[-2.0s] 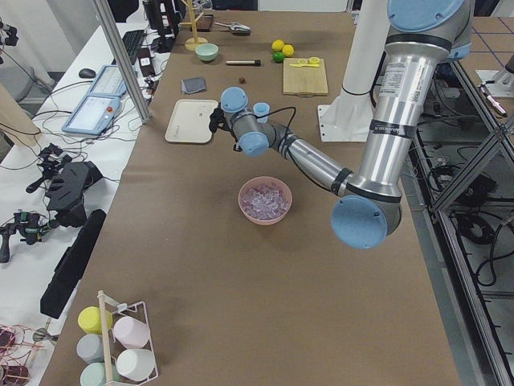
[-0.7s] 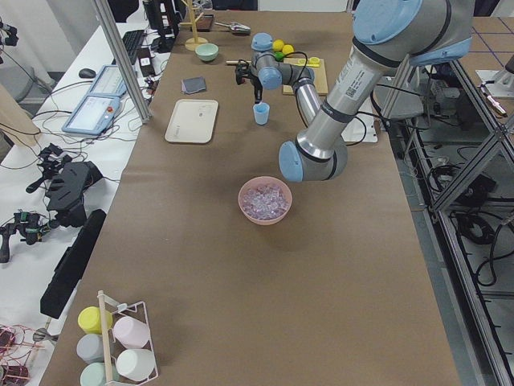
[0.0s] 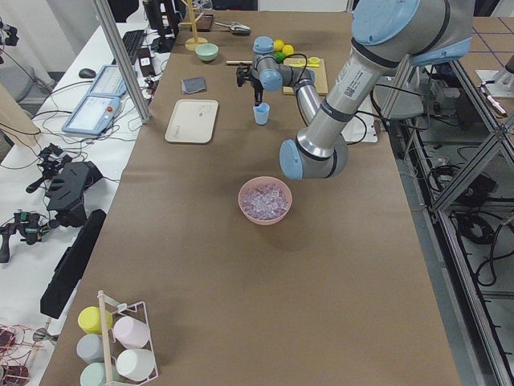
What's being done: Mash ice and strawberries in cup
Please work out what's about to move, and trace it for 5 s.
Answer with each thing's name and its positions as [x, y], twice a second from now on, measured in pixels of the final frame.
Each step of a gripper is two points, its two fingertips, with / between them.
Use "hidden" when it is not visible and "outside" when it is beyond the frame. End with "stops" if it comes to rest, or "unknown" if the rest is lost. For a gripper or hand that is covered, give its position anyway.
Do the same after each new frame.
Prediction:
robot's left gripper: [257, 107]/[257, 103] [258, 110]/[258, 97] [253, 125]/[253, 109] [238, 155]/[240, 137] [216, 194]/[221, 172] [203, 238]/[210, 211] [198, 276]/[206, 245] [191, 268]/[197, 236] [188, 254]/[188, 222] [196, 256]/[193, 224] [199, 279]/[200, 247]

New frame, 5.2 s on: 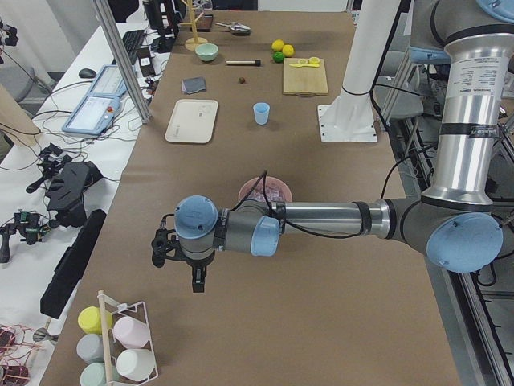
robot's left gripper: [200, 284]/[202, 253] [195, 282]/[199, 253] [193, 279]/[197, 250] [193, 277]/[197, 248] stops
robot's right gripper: [272, 0]/outside outside outside outside outside [251, 10]/[253, 4] [247, 28]/[248, 21] [244, 46]/[245, 38] [240, 58]/[241, 49] [241, 70]/[242, 61] [241, 78]/[242, 69]

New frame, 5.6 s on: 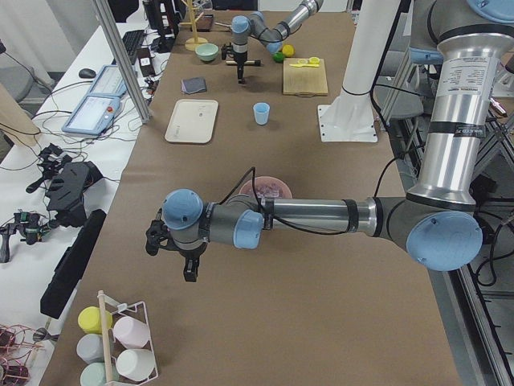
small red strawberry: [242, 80] [241, 78] [241, 76] [240, 74] [246, 80] [253, 86] [259, 92] hidden hidden hidden hidden
robot's right gripper: [242, 84]/[243, 75] [243, 84]/[243, 80] [241, 83]/[241, 80] [240, 78]/[241, 75] [249, 78]/[250, 75] [258, 89]/[260, 85] [260, 95]/[261, 92] [259, 98]/[260, 95] [258, 102]/[260, 99] [259, 105]/[261, 101] [258, 106]/[262, 96]

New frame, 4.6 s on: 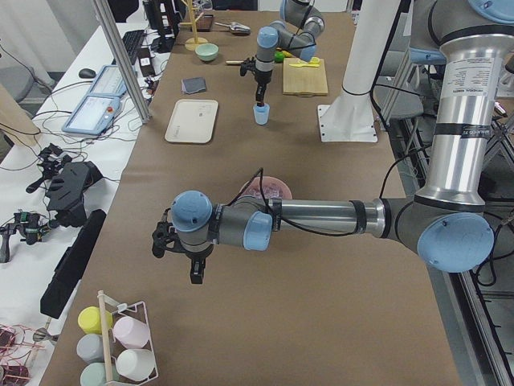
robot's left gripper: [200, 276]/[204, 247] [200, 276]/[204, 247] [201, 277]/[205, 247] [201, 276]/[205, 247] [204, 275]/[208, 245] [206, 273]/[210, 243] [210, 273]/[214, 243] [213, 271]/[217, 242] stops
robot's right gripper: [259, 106]/[261, 101] [257, 103]/[262, 93] [249, 86]/[253, 76] [235, 66]/[238, 56] [224, 60]/[226, 51] [226, 60]/[226, 51] [230, 65]/[230, 56] [234, 66]/[234, 58] [235, 67]/[235, 60] [235, 66]/[235, 63] [235, 67]/[235, 64]

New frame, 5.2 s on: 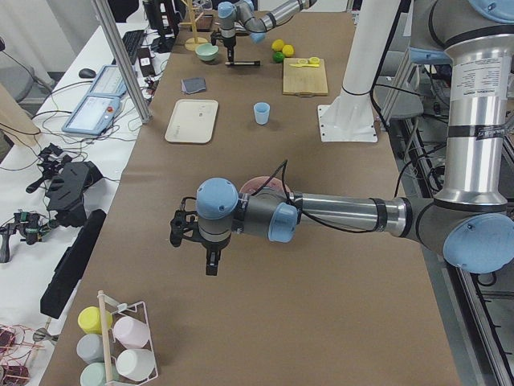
steel muddler with black tip: [243, 64] [239, 56] [236, 49] [233, 56] [233, 63] [235, 67] [239, 71] [243, 76] [244, 77] [244, 79] [246, 83]
robot's left gripper: [212, 269]/[217, 239] [213, 269]/[217, 240] [213, 269]/[217, 239] [214, 270]/[218, 241] [215, 272]/[219, 242] [218, 273]/[221, 243] [218, 274]/[222, 244] [219, 275]/[222, 245] [221, 276]/[223, 246] [222, 278]/[225, 247] [226, 280]/[228, 250]
robot's right gripper: [234, 67]/[234, 64] [227, 58]/[228, 56] [226, 50]/[226, 47] [222, 50]/[221, 48] [224, 62]/[224, 61] [226, 58]/[225, 58] [233, 63]/[232, 63] [238, 66]/[236, 65] [237, 66]/[235, 64] [238, 68]/[236, 66] [239, 73]/[237, 71]

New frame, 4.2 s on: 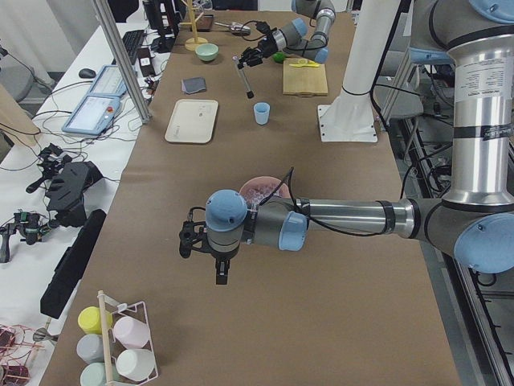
steel muddler with black tip: [243, 77] [245, 81] [246, 84] [248, 87] [249, 89] [251, 90] [252, 91] [254, 92] [252, 89] [247, 84] [245, 79]
robot's left gripper: [222, 277]/[224, 247] [223, 278]/[225, 248] [226, 281]/[228, 251] [227, 281]/[229, 251] [227, 281]/[229, 251] [227, 281]/[229, 251] [226, 280]/[228, 250] [228, 282]/[230, 252] stops
robot's right gripper: [237, 67]/[235, 65] [239, 70]/[237, 68] [240, 75]/[237, 73] [241, 78]/[238, 76] [242, 84]/[239, 82] [244, 86]/[241, 84] [244, 78]/[241, 77] [247, 81]/[244, 80] [250, 87]/[247, 85] [245, 82]/[242, 80] [236, 69]/[233, 67]

